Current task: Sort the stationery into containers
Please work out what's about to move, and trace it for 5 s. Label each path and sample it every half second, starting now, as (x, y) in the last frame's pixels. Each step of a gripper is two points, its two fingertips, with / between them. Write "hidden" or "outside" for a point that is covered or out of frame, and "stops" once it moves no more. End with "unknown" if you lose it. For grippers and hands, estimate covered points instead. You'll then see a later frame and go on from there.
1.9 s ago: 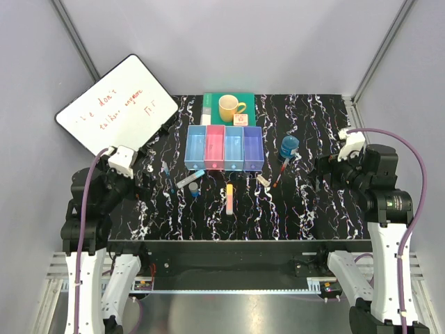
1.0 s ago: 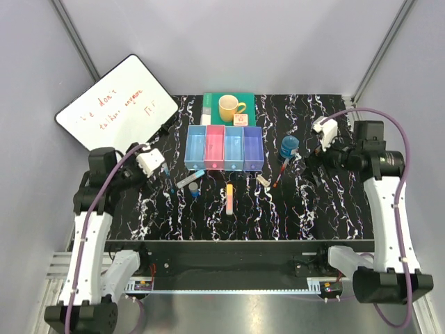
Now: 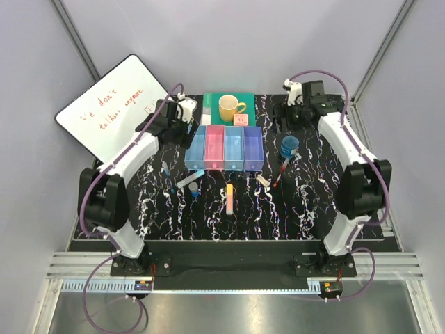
four-compartment organizer: (224, 148) (224, 148) (224, 148) (224, 148) (224, 148) (224, 148) (225, 151) (225, 157) (225, 164) (228, 168) (230, 168)
blue highlighter: (191, 179) (191, 179) (191, 179) (191, 179) (191, 179) (191, 179) (190, 179) (190, 183) (190, 190) (192, 196) (193, 198)
small blue bottle with grey cap: (194, 189) (194, 189) (194, 189) (194, 189) (194, 189) (194, 189) (194, 189) (194, 190) (194, 193) (194, 199) (195, 201)
beige eraser: (263, 180) (263, 180) (263, 180) (263, 180) (263, 180) (263, 180) (263, 182) (265, 186) (267, 191) stops
small black clip: (249, 182) (249, 182) (249, 182) (249, 182) (249, 182) (249, 182) (249, 183) (248, 186) (247, 192) (244, 195) (244, 196)
robot's left gripper: (173, 132)/(190, 141) (172, 136)/(189, 142) (176, 139)/(189, 143) (186, 140)/(189, 141) (188, 143)/(191, 143) (190, 142)/(190, 142) (191, 145)/(191, 145) (190, 154)/(190, 154) (190, 161)/(190, 162) (190, 166)/(193, 166) (191, 168)/(196, 170)
robot's right gripper: (272, 131)/(289, 127) (259, 134)/(272, 132) (254, 142)/(265, 139) (256, 147)/(264, 145) (258, 148)/(262, 147) (259, 150)/(261, 149) (260, 153)/(262, 152) (261, 157)/(262, 157) (262, 165)/(263, 165) (255, 169)/(266, 165) (255, 168)/(267, 164)

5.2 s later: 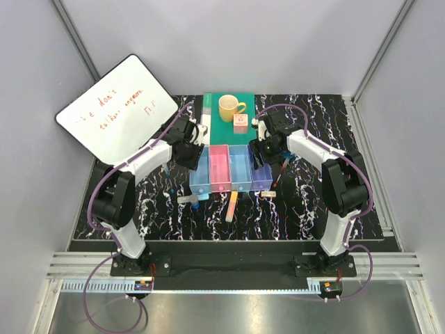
robot's left gripper: (190, 166)/(197, 168) (190, 158)/(199, 161) (191, 161)/(199, 164) (189, 158)/(199, 162) (184, 157)/(194, 160) (185, 146)/(195, 150) (183, 121)/(192, 124) (185, 119)/(190, 121) (184, 124)/(185, 125) (193, 125)/(194, 125) (198, 129)/(198, 129)
robot's right gripper: (255, 168)/(267, 164) (255, 167)/(268, 162) (255, 166)/(268, 162) (253, 167)/(268, 161) (252, 166)/(268, 160) (251, 158)/(267, 151) (254, 142)/(272, 133) (263, 121)/(282, 113) (265, 121)/(284, 113) (267, 120)/(287, 113) (269, 117)/(290, 111)

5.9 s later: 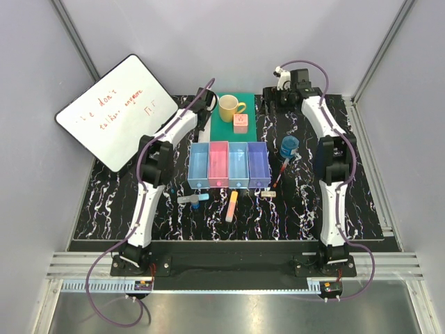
robot's left gripper: (194, 127)/(194, 127) (193, 128)/(194, 128) (193, 128)/(193, 128) (193, 128)/(193, 129) (193, 128)/(193, 129) (200, 132)/(200, 132) (203, 131)/(203, 132) (198, 133)/(198, 133) (184, 114)/(196, 120) (193, 113)/(212, 120) (186, 111)/(205, 111)
robot's right gripper: (260, 114)/(276, 111) (258, 122)/(272, 121) (255, 123)/(268, 124) (253, 126)/(265, 127) (251, 128)/(263, 130) (253, 129)/(265, 131) (254, 122)/(267, 124) (260, 120)/(274, 123) (275, 103)/(293, 100) (288, 103)/(310, 96) (292, 105)/(315, 98)

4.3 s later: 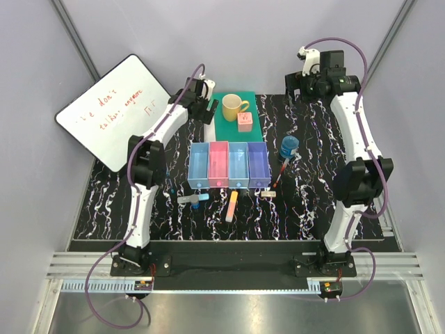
green notebook: (232, 119) (232, 119) (232, 119) (235, 119) (239, 119) (243, 119) (247, 119) (251, 119) (254, 119) (258, 119) (262, 119)
yellow mug: (234, 107) (234, 107) (234, 107) (237, 107) (241, 107) (245, 107) (249, 107) (253, 107) (256, 107) (260, 107) (264, 106)
pink cube: (245, 122) (245, 122) (245, 122) (248, 122) (252, 122) (256, 122) (260, 122) (264, 121) (267, 121) (271, 121) (275, 121)
robot's left gripper: (190, 112)/(208, 120) (189, 112)/(208, 115) (191, 115)/(209, 114) (198, 125)/(215, 121) (207, 124)/(223, 120) (214, 123)/(230, 120) (221, 124)/(236, 121) (227, 123)/(242, 120) (233, 124)/(248, 121) (235, 125)/(250, 122) (229, 119)/(243, 114)
robot's right gripper: (285, 102)/(305, 96) (292, 105)/(314, 98) (292, 105)/(314, 98) (290, 102)/(313, 96) (290, 102)/(313, 96) (290, 102)/(313, 96) (291, 103)/(313, 97) (290, 104)/(313, 98) stops

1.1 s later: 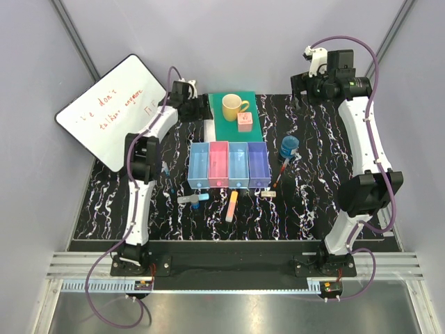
green notebook: (232, 119) (236, 119) (240, 119) (244, 119) (247, 119) (251, 119) (255, 119) (259, 119) (263, 119) (266, 119) (270, 119)
yellow mug: (234, 107) (238, 107) (241, 107) (245, 107) (249, 107) (253, 107) (257, 107) (261, 107) (265, 106) (269, 106) (273, 106)
pink cube: (245, 122) (249, 122) (253, 122) (256, 122) (260, 122) (264, 121) (268, 121) (272, 121) (276, 121) (280, 121) (284, 121)
robot's left gripper: (194, 120)/(211, 117) (200, 125)/(216, 120) (209, 124)/(225, 121) (216, 123)/(231, 120) (223, 124)/(238, 121) (228, 123)/(242, 119) (235, 124)/(250, 121) (234, 124)/(248, 121) (231, 119)/(245, 114) (241, 121)/(254, 116) (246, 122)/(259, 118)

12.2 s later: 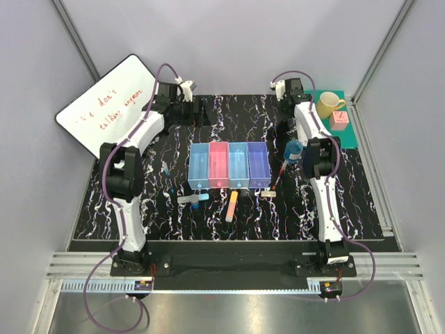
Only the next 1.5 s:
robot's left gripper: (192, 122)/(209, 124) (188, 115)/(206, 119) (172, 115)/(191, 128) (164, 138)/(182, 154)
robot's right gripper: (283, 118)/(287, 117) (261, 103)/(278, 93) (280, 133)/(298, 119) (292, 149)/(309, 138)

